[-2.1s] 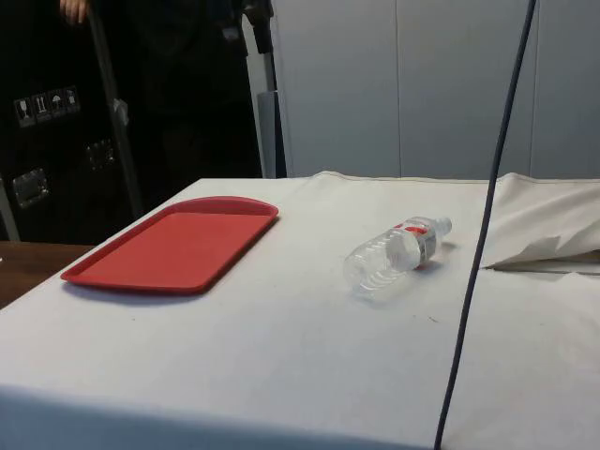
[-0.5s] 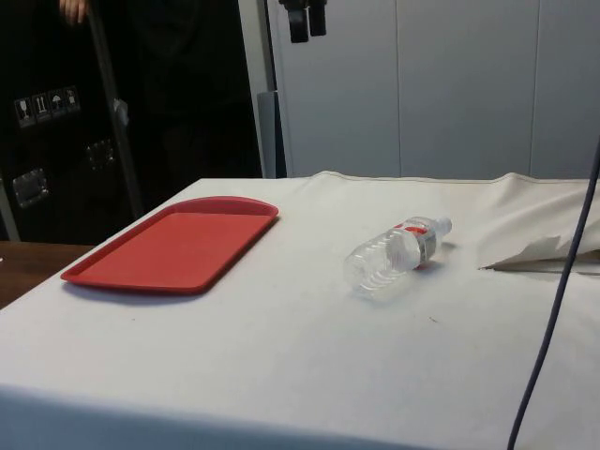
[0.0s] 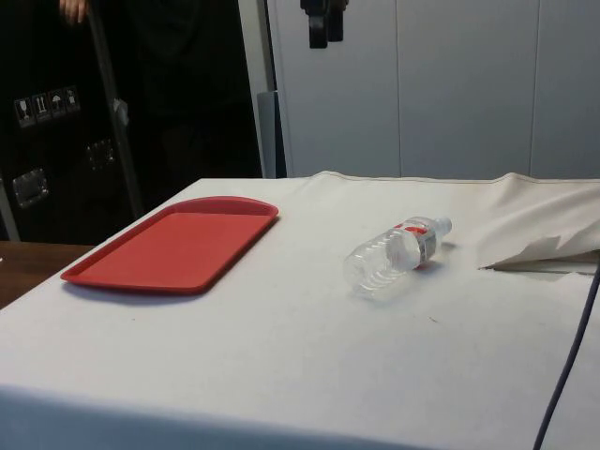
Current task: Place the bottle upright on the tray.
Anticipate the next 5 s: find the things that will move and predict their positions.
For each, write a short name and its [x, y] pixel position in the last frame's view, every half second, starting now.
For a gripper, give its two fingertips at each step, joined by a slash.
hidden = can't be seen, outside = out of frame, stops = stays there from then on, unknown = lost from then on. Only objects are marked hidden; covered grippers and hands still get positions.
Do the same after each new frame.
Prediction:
black robot gripper: [318, 46]/[336, 39] [337, 70]/[353, 63] [340, 94]/[362, 84] [347, 111]/[371, 100] [354, 127]/[383, 114] [356, 136]/[390, 123] [354, 138]/[394, 125] [351, 139]/[397, 126] [351, 138]/[401, 127] [354, 140]/[407, 129] [357, 146]/[413, 137]

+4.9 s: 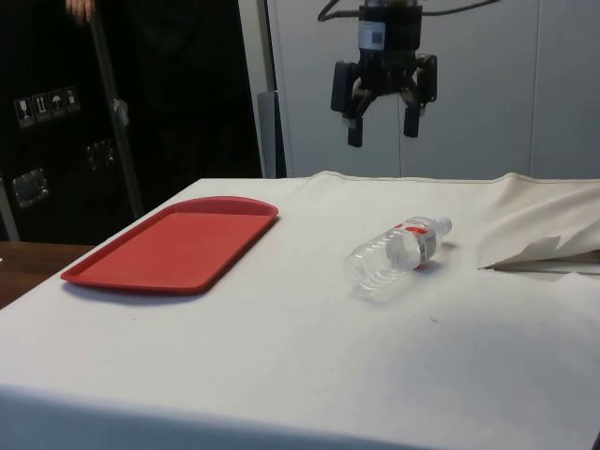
black robot gripper: [355, 144]/[411, 135] [363, 154]/[419, 146] [368, 161]/[425, 153] [370, 165]/[429, 159] [370, 170]/[432, 166] [370, 175]/[434, 173] [369, 177]/[434, 179] [367, 179]/[433, 182] [366, 182]/[433, 187] [366, 187]/[434, 193] [366, 192]/[435, 199]

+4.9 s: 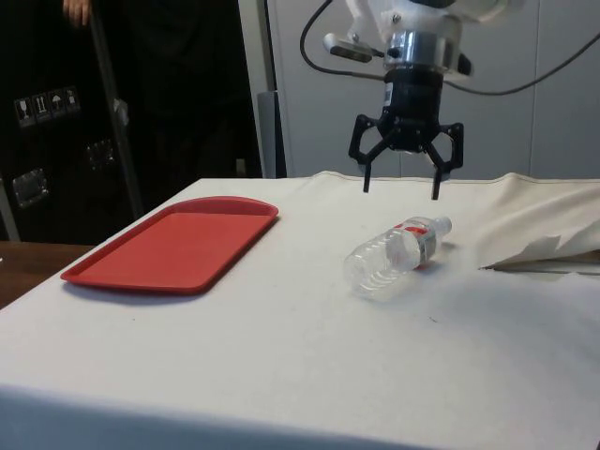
black robot gripper: [366, 191]/[435, 198] [367, 197]/[436, 204] [369, 202]/[437, 211] [372, 209]/[438, 217] [374, 214]/[439, 222] [372, 215]/[437, 224] [367, 212]/[430, 223] [364, 210]/[425, 223] [367, 212]/[428, 226] [378, 221]/[437, 235] [383, 227]/[441, 242]

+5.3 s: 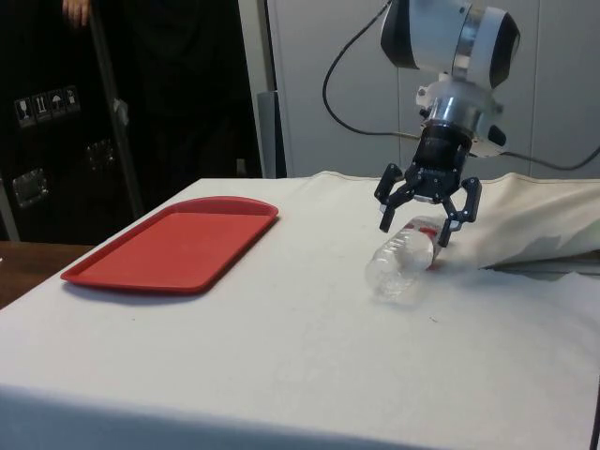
clear plastic bottle: [406, 256] [404, 255] [404, 255] [403, 254] [403, 254] [403, 254] [403, 254] [401, 253] [393, 245] [373, 226] [353, 215]
black robot gripper: [384, 231]/[442, 246] [387, 228]/[444, 244] [391, 224]/[446, 241] [392, 224]/[446, 242] [389, 226]/[443, 245] [387, 228]/[442, 246] [388, 230]/[440, 248] [393, 234]/[433, 251] [396, 230]/[418, 243] [380, 213]/[398, 227] [360, 201]/[378, 215]

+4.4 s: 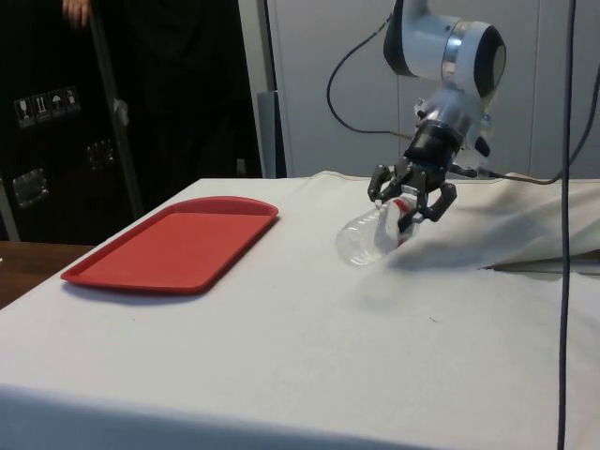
clear plastic bottle: [377, 229] [357, 217] [337, 206] [318, 194] [301, 188] [285, 181] [269, 174] [255, 165] [241, 156] [226, 147] [214, 143]
black robot gripper: [383, 216]/[402, 230] [364, 203]/[382, 217] [345, 191]/[362, 205] [325, 178]/[342, 192] [310, 171]/[326, 184] [295, 164]/[311, 177] [279, 156]/[295, 169] [265, 146]/[281, 159] [251, 137]/[266, 148] [236, 127]/[251, 137] [223, 123]/[238, 131]

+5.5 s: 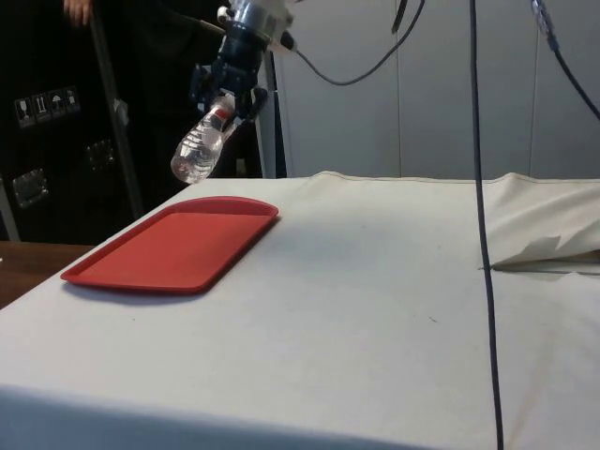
clear plastic bottle: [202, 143] [200, 141] [199, 143] [197, 145] [191, 150] [192, 155] [193, 159] [188, 161] [185, 164] [185, 170] [184, 177]
black robot gripper: [211, 121]/[226, 128] [206, 120]/[221, 128] [204, 121]/[219, 129] [201, 125]/[216, 131] [193, 129]/[208, 133] [190, 133]/[206, 136] [187, 137]/[204, 140] [181, 140]/[199, 141] [176, 144]/[194, 143] [174, 150]/[193, 148] [171, 157]/[190, 155]

